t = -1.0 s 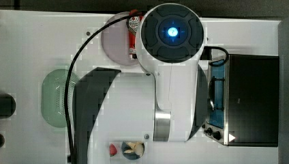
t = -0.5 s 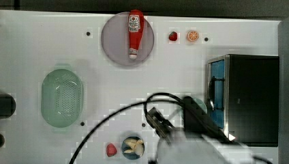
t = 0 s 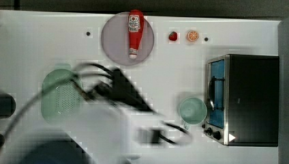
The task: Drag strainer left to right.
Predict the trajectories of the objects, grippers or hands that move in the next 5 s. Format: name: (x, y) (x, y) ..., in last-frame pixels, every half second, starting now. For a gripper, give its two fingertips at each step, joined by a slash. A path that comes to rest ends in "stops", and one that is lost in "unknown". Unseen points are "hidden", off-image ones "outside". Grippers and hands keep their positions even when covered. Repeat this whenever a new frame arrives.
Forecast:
green oval strainer: (62, 98) (62, 98) (62, 98) (62, 98) (68, 98) (77, 95) (108, 97) (127, 97) (144, 98) (155, 99) (156, 100)
gripper: (131, 122)/(109, 94) (74, 119)/(63, 98) (60, 116)/(57, 96) (75, 106)/(75, 88) (82, 107)/(83, 89) (94, 104)/(95, 86) (120, 108)/(122, 89) (147, 107)/(149, 89) (160, 108)/(162, 90) (168, 107)/(168, 90) (167, 113)/(161, 93)

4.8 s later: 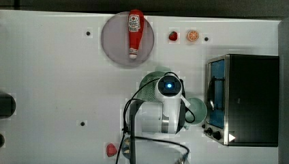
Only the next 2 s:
gripper: (166, 113)/(164, 95) (173, 98)/(161, 75) (184, 118)/(161, 91) (182, 114)/(157, 89) (187, 116)/(163, 91)

